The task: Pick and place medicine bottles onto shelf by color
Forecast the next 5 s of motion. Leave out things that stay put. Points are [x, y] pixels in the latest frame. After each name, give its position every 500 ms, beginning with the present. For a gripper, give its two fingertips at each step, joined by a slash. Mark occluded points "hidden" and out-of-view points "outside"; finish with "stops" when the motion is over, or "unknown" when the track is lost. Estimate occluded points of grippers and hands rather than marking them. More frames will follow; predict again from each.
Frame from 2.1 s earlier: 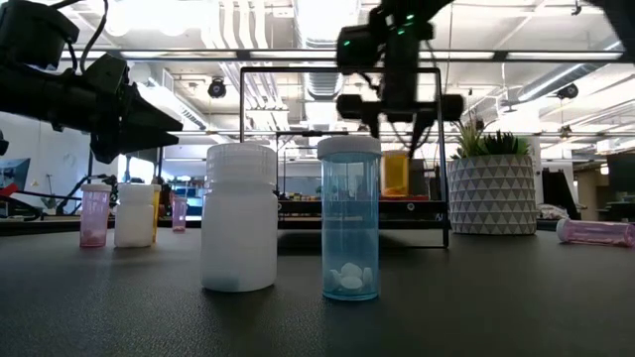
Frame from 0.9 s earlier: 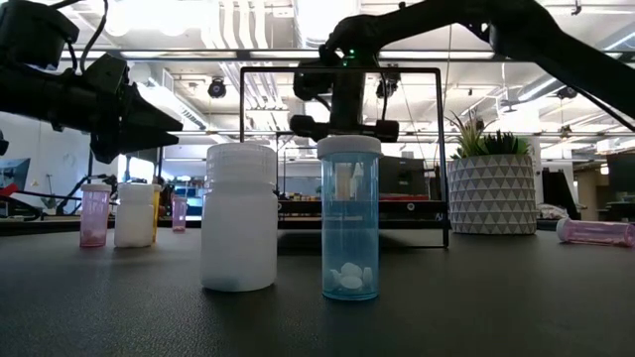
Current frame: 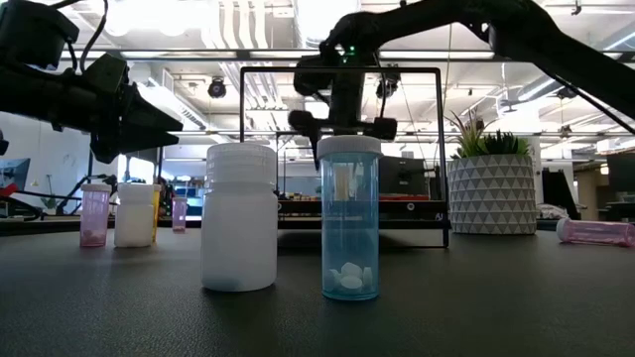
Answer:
right gripper: [317, 170]/[363, 174] [337, 123]/[383, 129] [402, 49]/[451, 56] [463, 34]/[497, 51] [524, 19]/[542, 46] [558, 45]/[581, 57] [586, 81]/[620, 73] [607, 131]/[620, 121] [605, 186]/[619, 182] [595, 232]/[627, 229] [604, 246]/[612, 239]

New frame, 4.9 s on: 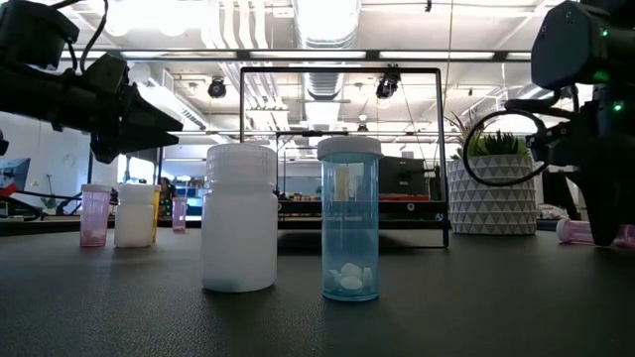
pink pill bottle: [597, 233] [598, 234] [593, 215] [539, 131] [489, 80] [462, 52] [454, 38] [429, 13] hidden hidden hidden
left gripper: [184, 127]/[180, 141] [184, 127]/[180, 141] [184, 127]/[180, 141] [184, 127]/[180, 141] [184, 92]/[181, 112] [179, 46]/[184, 73] [174, 11]/[188, 44] [185, 6]/[197, 42] [216, 3]/[228, 17] [249, 0]/[261, 0] [269, 0]/[280, 0]
right gripper: [602, 246]/[613, 239] [611, 248]/[608, 241] [613, 228]/[606, 222] [556, 137]/[559, 143] [496, 82]/[506, 94] [463, 51]/[477, 67] [456, 34]/[469, 54] [429, 10]/[439, 27] outside outside outside

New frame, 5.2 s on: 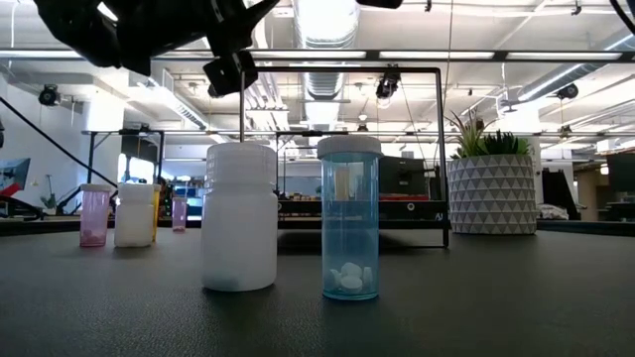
pink pill bottle: hidden hidden [298, 0] [298, 0] [297, 0] [297, 3] [301, 68] [300, 126] [302, 158] [298, 168] [295, 178]
left gripper: [274, 0]/[285, 0] [284, 0]/[295, 0] [287, 0]/[297, 4] [291, 0]/[298, 5] [292, 0]/[299, 4] [294, 0]/[299, 13] [301, 53]/[299, 75] [307, 113]/[296, 127] [312, 149]/[298, 154] [308, 159]/[293, 161] [304, 170]/[289, 168]
right gripper: outside outside [306, 0]/[309, 10] [306, 0]/[309, 10] [306, 0]/[309, 11] [339, 0]/[347, 10] outside [409, 11]/[415, 15] [404, 14]/[411, 26] stops

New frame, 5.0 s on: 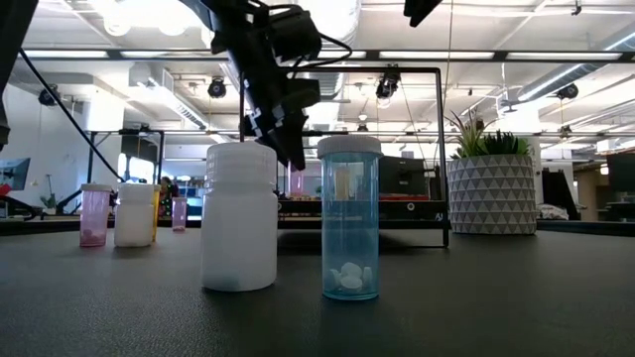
left gripper: [304, 170]/[289, 168] [305, 174]/[290, 171] [307, 178]/[293, 174] [307, 181]/[293, 177] [304, 184]/[291, 179] [303, 184]/[291, 179] [303, 180]/[291, 176] [303, 169]/[291, 168] [295, 159]/[284, 160] [256, 154]/[245, 154] [234, 164]/[213, 165]
right gripper: [405, 16]/[413, 27] [405, 16]/[413, 27] [405, 16]/[413, 27] [405, 16]/[413, 27] [405, 16]/[413, 27] [405, 16]/[413, 27] [405, 16]/[413, 27] [405, 16]/[413, 27] [407, 19]/[415, 30] [415, 37]/[424, 45] [434, 58]/[444, 65]

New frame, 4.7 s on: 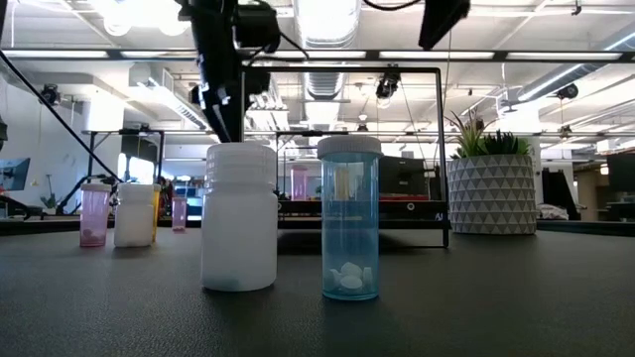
orange pill bottle: hidden hidden hidden hidden hidden hidden [278, 161] [290, 171] [302, 178] stops
left gripper: [241, 152]/[229, 152] [229, 173]/[201, 175] [231, 182]/[205, 182] [232, 194]/[205, 194] [237, 184]/[214, 185] [248, 172]/[228, 173] [287, 151]/[267, 148] [301, 162]/[280, 156] [311, 169]/[289, 165] [309, 172]/[286, 169] [309, 173]/[286, 170]
right gripper: [419, 45]/[428, 51] [444, 67]/[454, 75] [465, 90]/[475, 97] [468, 95]/[480, 103] stops

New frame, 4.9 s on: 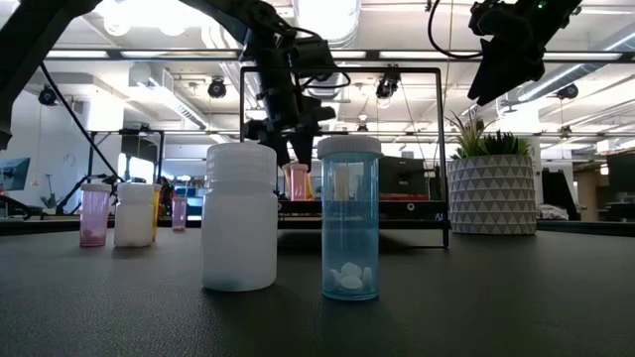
left gripper: [309, 173]/[286, 170] [309, 173]/[286, 170] [313, 168]/[288, 170] [320, 146]/[297, 152] [309, 122]/[284, 129] [282, 124]/[257, 128] [247, 131]/[220, 131] [220, 151]/[192, 151] [195, 174]/[166, 174] [191, 194]/[164, 194] [192, 206]/[168, 206]

